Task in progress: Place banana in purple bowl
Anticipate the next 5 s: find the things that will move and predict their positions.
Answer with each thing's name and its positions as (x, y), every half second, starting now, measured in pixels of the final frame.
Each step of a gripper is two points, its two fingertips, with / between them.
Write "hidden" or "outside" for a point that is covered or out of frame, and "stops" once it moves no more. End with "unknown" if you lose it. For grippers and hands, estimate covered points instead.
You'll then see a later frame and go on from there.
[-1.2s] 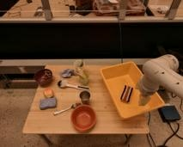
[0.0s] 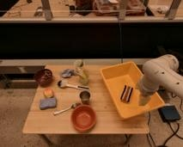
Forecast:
robot's right gripper: (140, 104)/(135, 87) (140, 104)/(135, 87) (140, 104)/(135, 87) (139, 103)/(134, 86) (122, 93)/(117, 77) (101, 86)/(95, 71) (93, 84)/(88, 69) (99, 81)/(93, 67) (97, 79)/(91, 65) (81, 76)/(76, 63) (79, 75)/(76, 62)

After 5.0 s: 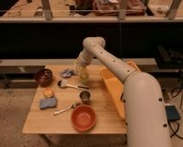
small yellow banana: (81, 73) (81, 73) (81, 73) (81, 73) (81, 73) (77, 69) (64, 64) (44, 64) (37, 68) (37, 71) (41, 77)
robot's right gripper: (79, 75)/(76, 62) (80, 78)/(77, 66) (80, 78)/(77, 66) (80, 78)/(78, 67) (79, 75)/(78, 72) (77, 69)/(77, 68) (62, 62)/(62, 60) (42, 64)/(42, 63) (29, 72)/(26, 66) (38, 76)/(31, 62) (43, 75)/(35, 61)

